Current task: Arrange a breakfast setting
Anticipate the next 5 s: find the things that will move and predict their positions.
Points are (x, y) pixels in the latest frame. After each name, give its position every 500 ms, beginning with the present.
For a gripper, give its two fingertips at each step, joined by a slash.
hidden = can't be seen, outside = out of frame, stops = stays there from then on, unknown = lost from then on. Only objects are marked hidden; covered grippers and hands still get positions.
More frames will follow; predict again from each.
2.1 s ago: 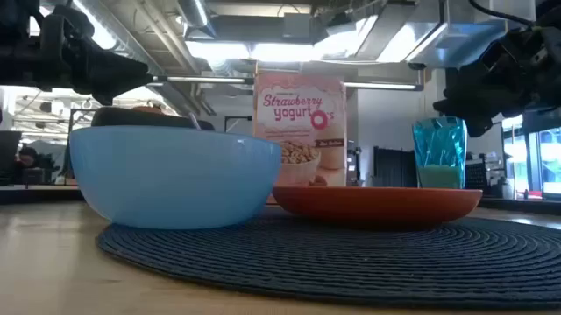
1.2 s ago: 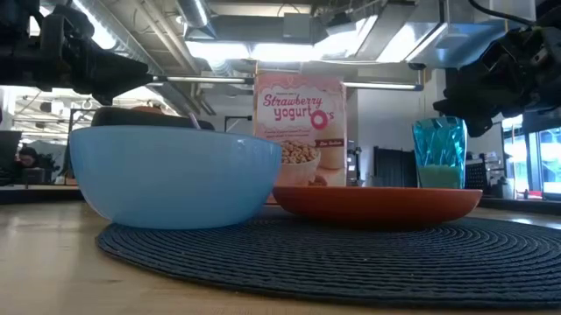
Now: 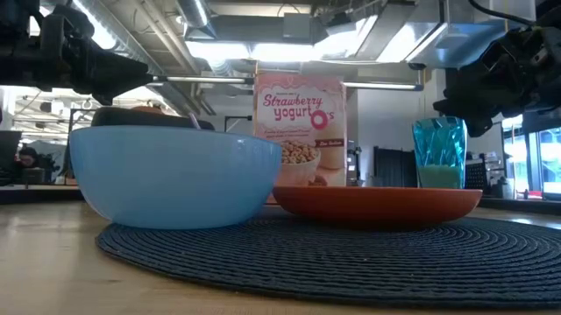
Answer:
robot's left gripper: (153, 77)/(148, 69) (153, 77)/(148, 69) (153, 77)/(148, 69) (152, 62)/(148, 51) (152, 63)/(148, 51) (153, 60)/(151, 50) (186, 38)/(187, 34) (195, 39)/(200, 38) (225, 58)/(230, 60) (256, 58)/(262, 60) (272, 73)/(276, 77)
robot's right gripper: (442, 96)/(434, 108) (442, 96)/(434, 108) (442, 96)/(434, 108) (441, 89)/(433, 101) (425, 99)/(427, 105) (427, 70)/(428, 78) (422, 49)/(421, 62) (420, 42)/(424, 58) (419, 45)/(423, 62) (411, 56)/(416, 71) (405, 66)/(411, 79)

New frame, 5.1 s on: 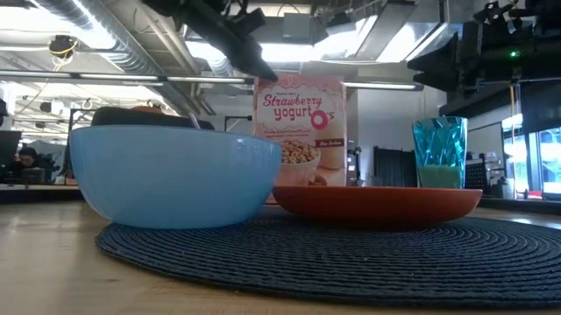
pink cereal box: (300, 138) (295, 125) (290, 102) (293, 53) (300, 30) (298, 33) (297, 46) (342, 7) stops
robot's left gripper: (272, 76)/(276, 80) (270, 86)/(270, 86) (268, 41)/(268, 41) outside outside outside outside outside (282, 17)/(277, 7) (290, 31)/(287, 17) (300, 48)/(300, 38)
robot's right gripper: (405, 66)/(411, 79) (405, 66)/(411, 79) (394, 29)/(401, 38) (357, 14)/(362, 30) (325, 18)/(330, 37) (327, 21)/(328, 30) (330, 4)/(330, 4) outside outside outside outside

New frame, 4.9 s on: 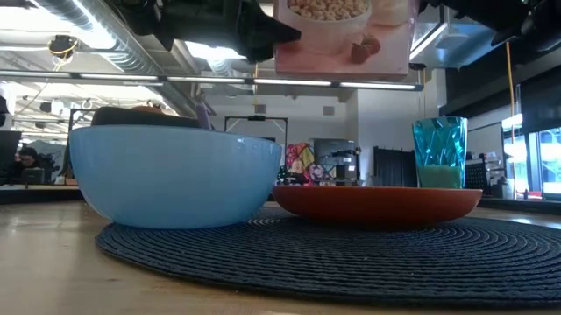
pink cereal box: (345, 3) (347, 6) (334, 8) (281, 4) (217, 3) (153, 2) (147, 10) (121, 37) (145, 53) (163, 53) (177, 22)
robot's left gripper: (300, 48)/(300, 37) (299, 47)/(300, 44) (286, 28)/(287, 25) outside outside outside outside outside outside outside outside
robot's right gripper: outside outside outside outside outside outside outside outside outside/(392, 1) stops

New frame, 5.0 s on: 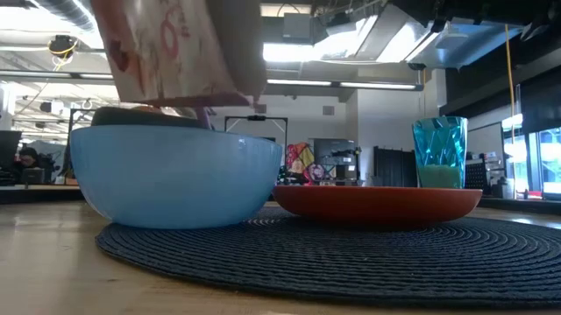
pink cereal box: (177, 22) (178, 24) (162, 32) (140, 45) (150, 50) (157, 35) (161, 41) (160, 42) (167, 45) (175, 50) (184, 54)
robot's left gripper: outside outside outside (107, 4)/(82, 5) (119, 4)/(95, 6) outside outside outside outside outside (143, 0)/(137, 2)

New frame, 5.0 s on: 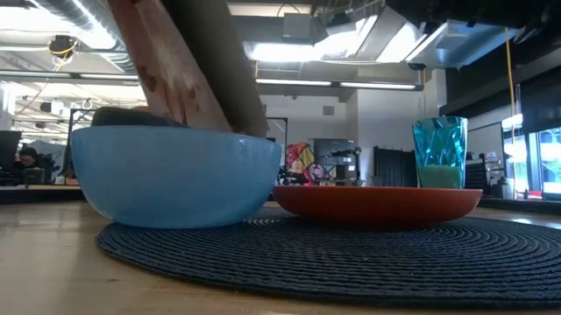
pink cereal box: (184, 54) (185, 46) (175, 42) (183, 43) (185, 47) (181, 35) (173, 24) (169, 25) (161, 29) (160, 33) (166, 40)
robot's left gripper: (143, 0)/(137, 2) outside outside (141, 6)/(135, 7) (136, 11)/(129, 11) (134, 6)/(128, 6) outside outside outside outside outside
robot's right gripper: outside/(384, 4) outside/(365, 5) outside outside/(285, 1) outside/(256, 11) outside outside outside outside outside outside

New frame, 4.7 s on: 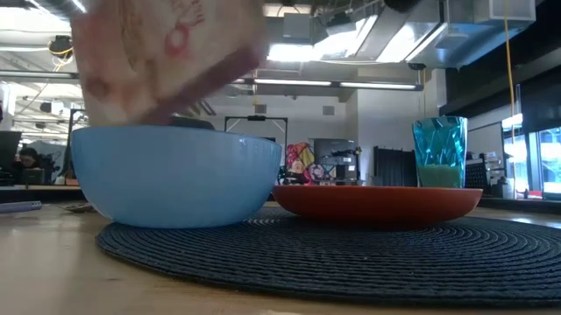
pink cereal box: (163, 37) (168, 42) (183, 31) (198, 21) (213, 15) (211, 8) (201, 2) (192, 2) (183, 3) (176, 3) (167, 6)
light blue cup: hidden (256, 187) (270, 187) (282, 186) (287, 186) (285, 186) (279, 187) (273, 187) (270, 188) stops

